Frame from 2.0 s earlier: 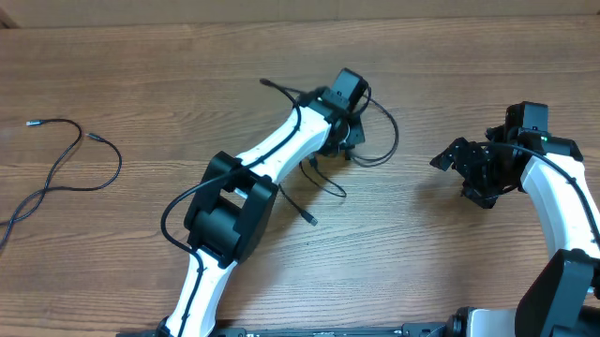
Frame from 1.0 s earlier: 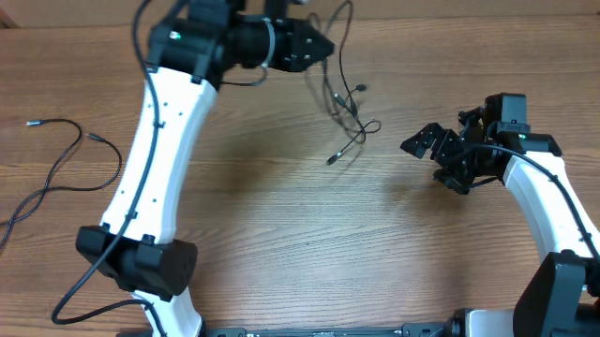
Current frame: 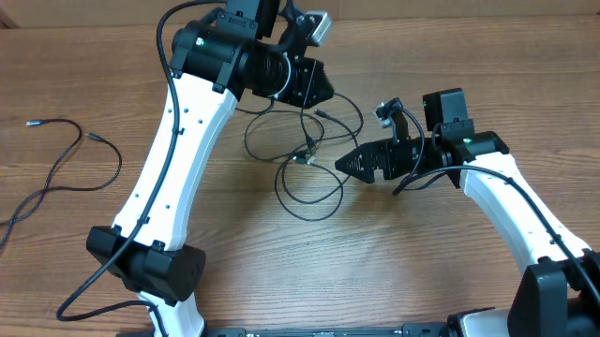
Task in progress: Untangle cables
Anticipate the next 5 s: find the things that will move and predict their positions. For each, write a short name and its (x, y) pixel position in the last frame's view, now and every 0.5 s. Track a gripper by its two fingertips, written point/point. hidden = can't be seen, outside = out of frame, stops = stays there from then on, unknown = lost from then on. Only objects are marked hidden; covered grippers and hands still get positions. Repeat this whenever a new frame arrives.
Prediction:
black cable with white tag: (298, 152) (298, 152) (298, 152) (298, 152) (298, 152) (299, 152) (299, 153) (299, 153) (306, 149) (316, 123) (282, 91)
plain black cable: (319, 161) (319, 161) (319, 161) (319, 161) (319, 161) (319, 161) (320, 162) (320, 162) (323, 160) (327, 146) (309, 122)
robot's left gripper: (325, 93)/(329, 94) (283, 107)/(303, 111) (306, 153)/(321, 160) (307, 144)/(322, 153) (311, 145)/(325, 153) (313, 156)/(318, 158) (316, 147)/(322, 150) (312, 153)/(320, 157) (312, 163)/(313, 163) (333, 95)/(334, 95) (259, 22)/(259, 22)
robot's right gripper: (340, 166)/(363, 157) (360, 167)/(394, 168) (380, 166)/(418, 173) (382, 166)/(420, 174) (382, 166)/(420, 174) (382, 166)/(421, 174) (382, 166)/(421, 174) (382, 166)/(421, 174) (382, 167)/(421, 175) (377, 164)/(417, 172) (366, 156)/(403, 164)

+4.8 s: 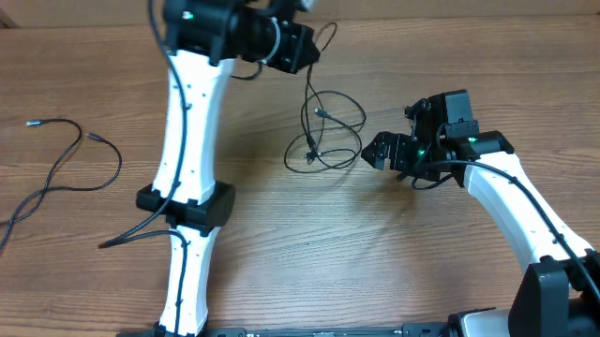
black cable with white tag: (319, 98) (239, 83) (151, 121) (169, 86) (61, 154) (73, 192) (70, 197) (67, 201) stops
plain black cable: (327, 133) (287, 110) (260, 151) (252, 167) stops
robot's left gripper: (317, 57)/(317, 57) (173, 5)/(173, 5) (108, 17)/(108, 17) (117, 16)/(117, 16) (11, 59)/(11, 59) (2, 146)/(2, 146) outside outside (77, 145)/(100, 125) (168, 126)/(195, 116) (265, 121)/(294, 138)

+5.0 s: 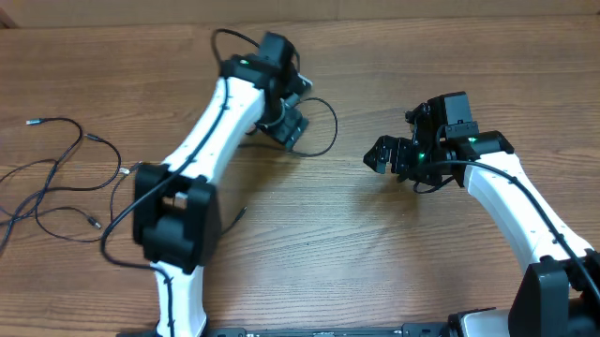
robot's left gripper: (265, 121)/(294, 138) (261, 138)/(286, 157) (266, 154)/(280, 165) (266, 159)/(279, 168) (264, 159)/(281, 171) (268, 163)/(276, 168) (276, 166)/(276, 166) (283, 116)/(299, 124) (285, 127)/(302, 132) (285, 136)/(303, 138) (281, 138)/(298, 141)

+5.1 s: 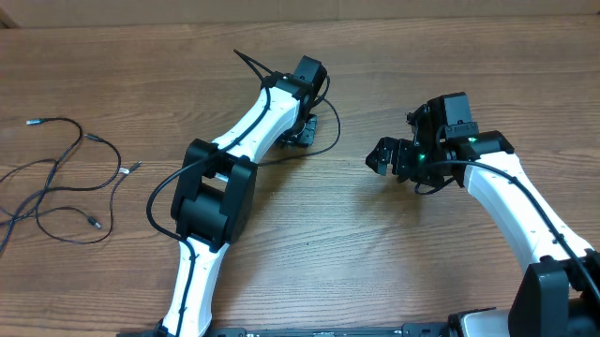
plain black cable: (254, 170) (251, 168) (236, 165) (177, 160) (157, 164) (141, 190) (123, 190) stops
robot's left gripper: (281, 138)/(298, 141) (287, 143)/(287, 143) (240, 115)/(241, 115) (122, 137)/(122, 137) (76, 154)/(76, 154) (41, 196)/(41, 196) (32, 224)/(43, 198) (132, 153)/(157, 140) (215, 181)/(241, 180) (232, 193)/(258, 196) (231, 212)/(251, 214)

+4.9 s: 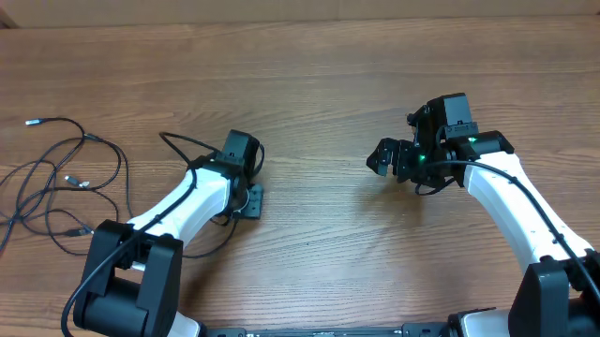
plain black cable: (120, 191) (120, 192) (120, 192) (102, 185) (58, 164) (47, 183) (56, 196) (67, 204) stops
robot's left gripper: (231, 210)/(253, 211) (233, 210)/(250, 210) (239, 209)/(242, 209) (227, 191)/(227, 191) (31, 126)/(31, 125) outside outside (9, 155)/(39, 122) (186, 108)/(232, 107) (188, 174)/(239, 175) (180, 182)/(232, 182)
robot's right gripper: (371, 163)/(409, 172) (371, 163)/(409, 172) (371, 163)/(409, 172) (371, 164)/(409, 173) (371, 164)/(409, 173) (371, 164)/(409, 173) (371, 164)/(409, 173) (370, 159)/(408, 167) (400, 137)/(443, 144) (436, 143)/(482, 155) (444, 156)/(493, 166)

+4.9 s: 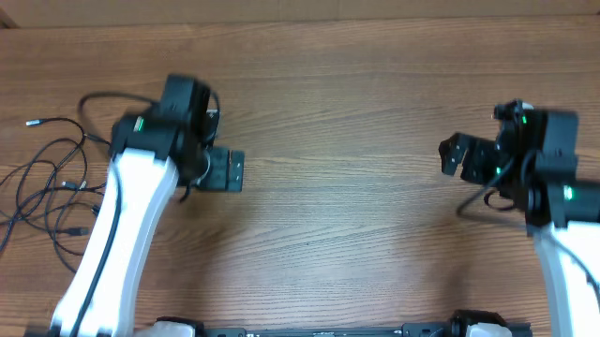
robot's left gripper: (186, 179)/(236, 180) (146, 180)/(205, 176) (149, 181)/(207, 178) (159, 179)/(214, 176) (174, 184)/(224, 183) (184, 197)/(230, 198) (186, 202)/(231, 203) (186, 202)/(231, 203) (186, 202)/(231, 203) (186, 202)/(231, 203) (178, 198)/(223, 201)
robot's right gripper: (444, 149)/(492, 159) (447, 170)/(497, 178) (441, 170)/(489, 179) (433, 173)/(478, 183) (450, 159)/(501, 165) (440, 172)/(491, 169) (442, 182)/(495, 176) (441, 186)/(490, 188) stops

